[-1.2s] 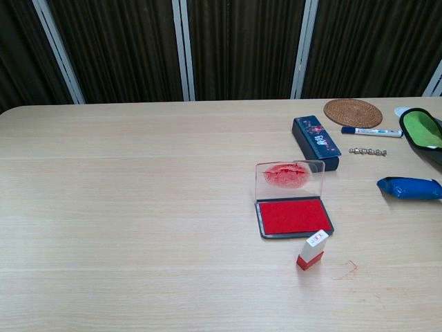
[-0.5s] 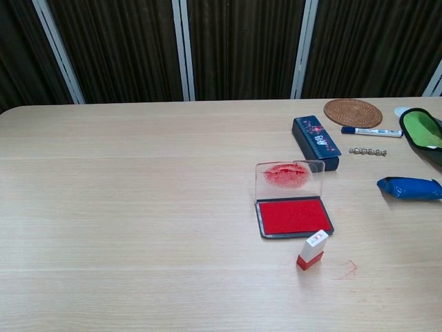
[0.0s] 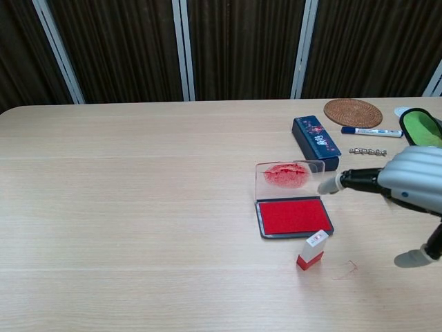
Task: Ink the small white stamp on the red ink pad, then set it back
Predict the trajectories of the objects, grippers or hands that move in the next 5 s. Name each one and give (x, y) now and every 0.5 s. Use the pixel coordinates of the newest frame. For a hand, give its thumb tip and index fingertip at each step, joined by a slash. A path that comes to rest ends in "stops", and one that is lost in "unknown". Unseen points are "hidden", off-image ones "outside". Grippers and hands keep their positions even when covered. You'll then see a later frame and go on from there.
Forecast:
small white stamp with red base: (312, 250) (312, 250) (312, 250) (313, 251) (312, 244) (309, 216) (304, 202) (302, 200) (303, 205) (304, 199) (314, 194)
right robot hand: (396, 261)/(320, 191) (352, 259)/(300, 218) (335, 264)/(303, 237) (328, 257)/(303, 238) (323, 246)/(308, 234) (318, 215)/(307, 205) (311, 200)/(302, 189) (306, 198)/(298, 188) (306, 204)/(298, 193) (308, 197)/(300, 186) (320, 191)/(311, 179)

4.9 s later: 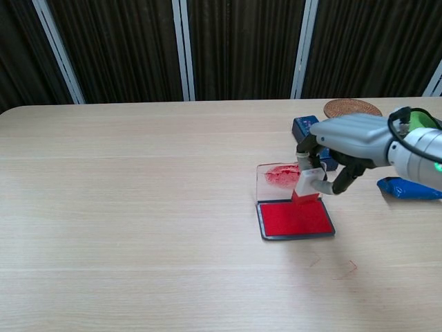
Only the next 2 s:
small white stamp with red base: (307, 186) (340, 223) (346, 248) (343, 253) (343, 253)
right robot hand: (314, 183)/(305, 171) (348, 221)/(336, 210) (354, 246)/(342, 235) (356, 254)/(338, 239) (374, 246)/(330, 200)

